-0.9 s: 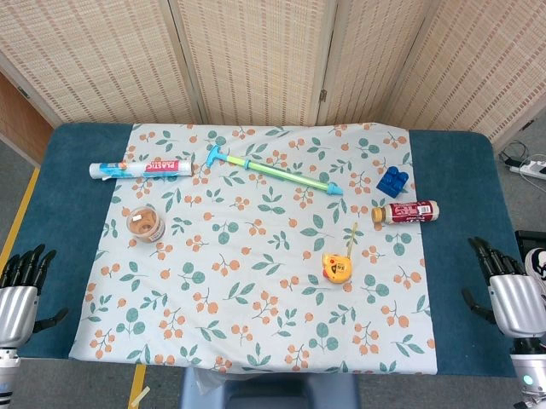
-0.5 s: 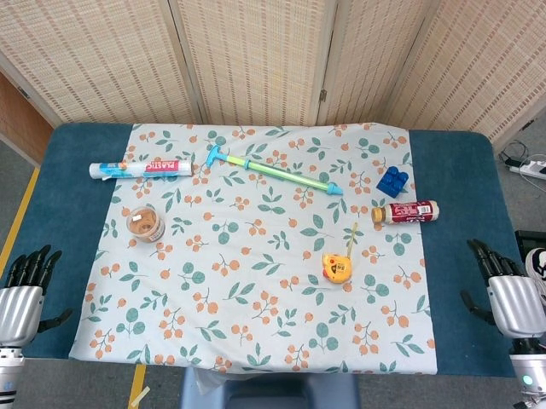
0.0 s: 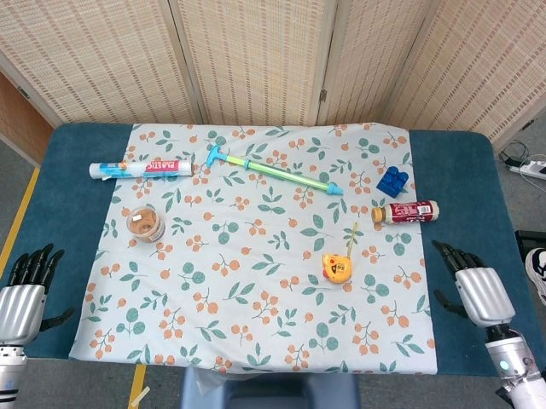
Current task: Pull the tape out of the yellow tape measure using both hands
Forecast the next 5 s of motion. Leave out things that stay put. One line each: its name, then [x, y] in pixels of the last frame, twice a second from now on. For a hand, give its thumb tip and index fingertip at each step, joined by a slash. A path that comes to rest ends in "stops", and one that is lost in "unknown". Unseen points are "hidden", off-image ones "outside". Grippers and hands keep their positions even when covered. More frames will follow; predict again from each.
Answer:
yellow tape measure: [337, 268] [337, 268] [337, 269] [336, 270] [336, 270] [335, 269] [334, 268] [333, 269] [314, 263] [282, 250] [267, 240]
left robot hand: [73, 310]/[63, 251] [76, 312]/[67, 253] [76, 312]/[66, 254] [77, 311]/[67, 253] [79, 311]/[69, 252] [80, 312]/[71, 254] [82, 315]/[73, 256] [84, 314]/[75, 256] [123, 292]/[121, 236] [183, 274]/[194, 222] [216, 271]/[232, 222]
right robot hand: [436, 291]/[433, 242] [369, 286]/[356, 242] [340, 278]/[328, 239] [333, 282]/[321, 244] [340, 282]/[329, 244] [344, 283]/[332, 244] [341, 283]/[329, 247] [339, 283]/[329, 252] [319, 278]/[308, 247] [286, 267]/[277, 233] [269, 257]/[262, 223]

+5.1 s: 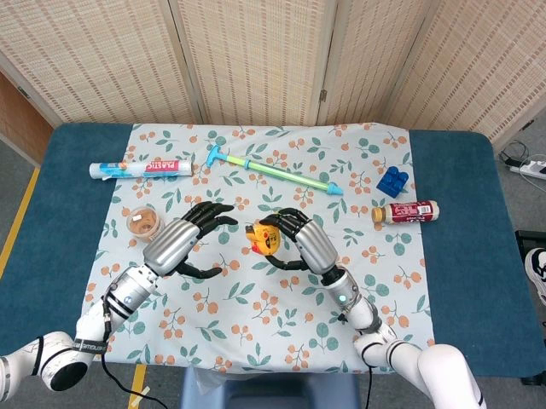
yellow tape measure: [264, 239] [264, 243] [263, 245] [263, 247] [264, 247] [265, 246] [271, 241] [286, 233] [316, 221] [338, 213] [346, 211]
left robot hand: [221, 270]/[237, 222] [229, 265]/[246, 220] [233, 267]/[249, 226] [235, 268]/[249, 234] [234, 266]/[243, 241] [234, 258]/[236, 243] [229, 248]/[229, 242] [216, 247]/[217, 241] [189, 242]/[190, 236] [163, 237]/[164, 231] [151, 235]/[153, 229]
right robot hand: [266, 256]/[260, 222] [267, 259]/[260, 225] [267, 262]/[258, 229] [267, 263]/[258, 230] [267, 263]/[258, 231] [268, 261]/[259, 229] [275, 257]/[266, 225] [291, 249]/[282, 216] [319, 237]/[312, 205] [340, 230]/[335, 197] [347, 228]/[343, 194]

